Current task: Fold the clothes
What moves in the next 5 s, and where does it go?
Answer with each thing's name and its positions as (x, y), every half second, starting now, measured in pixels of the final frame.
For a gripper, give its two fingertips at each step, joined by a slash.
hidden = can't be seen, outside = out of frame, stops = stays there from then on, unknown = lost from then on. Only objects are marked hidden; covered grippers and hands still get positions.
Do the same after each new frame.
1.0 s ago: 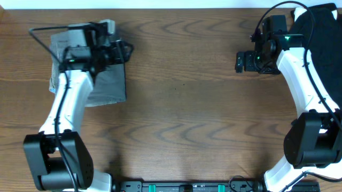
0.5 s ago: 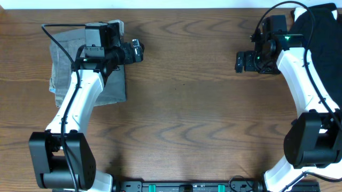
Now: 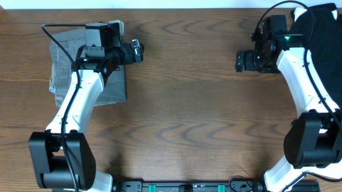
robot's left gripper: (120, 49)/(143, 47) (120, 49)/(143, 47) (120, 49)/(143, 47) (120, 49)/(143, 47) (120, 49)/(143, 47) (120, 49)/(143, 47) (120, 49)/(143, 47) (120, 49)/(143, 47) (116, 53)/(140, 52) (97, 70)/(128, 74) (105, 107)/(133, 113)
robot's right gripper: (237, 66)/(262, 67) (238, 26)/(269, 22) (266, 53)/(310, 43) (262, 93)/(297, 90) (256, 101)/(288, 99) (248, 107)/(276, 106) stops

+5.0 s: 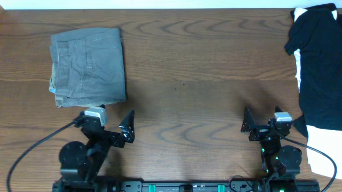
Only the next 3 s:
robot's left gripper: (105, 107)/(133, 113) (104, 103)/(132, 108) (99, 106)/(126, 108) (101, 110)/(128, 111) stops

